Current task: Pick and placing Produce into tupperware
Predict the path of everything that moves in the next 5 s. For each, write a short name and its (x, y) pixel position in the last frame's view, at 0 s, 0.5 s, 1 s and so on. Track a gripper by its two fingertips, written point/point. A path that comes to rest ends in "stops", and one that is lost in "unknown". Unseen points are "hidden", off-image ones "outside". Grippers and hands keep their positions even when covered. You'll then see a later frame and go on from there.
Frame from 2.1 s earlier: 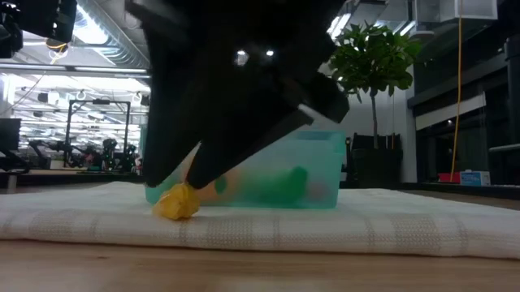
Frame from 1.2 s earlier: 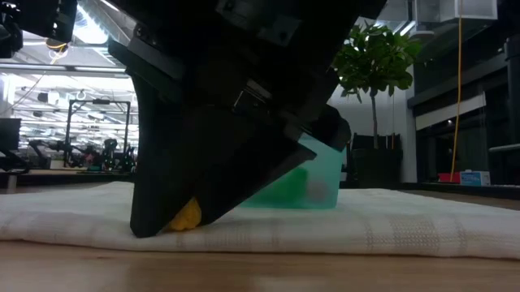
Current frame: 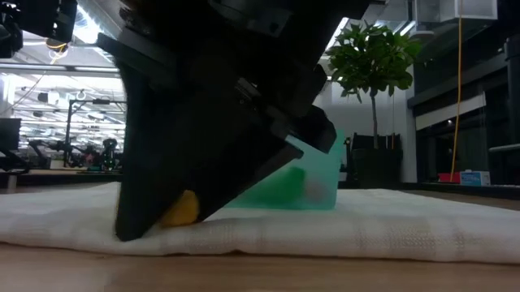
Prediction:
yellow toy corn: (162, 207) (168, 206) (175, 206) (180, 205) (184, 206) (190, 143) (196, 81) (204, 29) (221, 19) (238, 10) (252, 7)
robot's right gripper: (133, 230)/(171, 229) (100, 197)/(155, 201) (109, 194)/(157, 198) (146, 202)/(173, 202) (156, 203)/(159, 204) (145, 109)/(146, 109) (166, 66)/(166, 66) (178, 19)/(178, 19) outside outside outside

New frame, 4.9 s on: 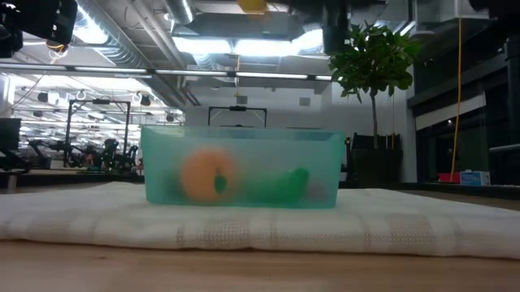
yellow toy corn: (251, 2) (253, 26) (256, 49) (258, 73) (259, 115) (260, 157) (260, 174) stops
robot's left gripper: (51, 0)/outside (52, 0)/outside (52, 1)/outside (52, 1)/outside (52, 3)/outside (52, 3)/outside (52, 3)/outside (80, 19)/outside (136, 24)/(94, 5) (146, 53)/(120, 40) (145, 63)/(120, 52)
robot's right gripper: outside (277, 25)/(277, 25) (271, 19)/(271, 19) (243, 65)/(243, 65) (259, 84)/(259, 84) (258, 110)/(261, 111) (253, 109)/(264, 113) (237, 71)/(246, 78) (273, 17)/(273, 23) (338, 39)/(337, 43) (342, 71)/(342, 73)

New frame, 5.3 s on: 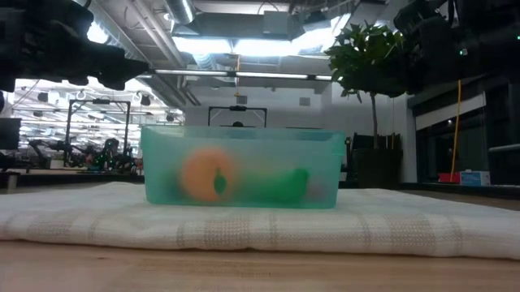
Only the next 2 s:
robot's right gripper: (342, 76)/(342, 78) (344, 71)/(343, 73) (404, 42)/(400, 46) (419, 37)/(414, 41) (405, 74)/(403, 76)

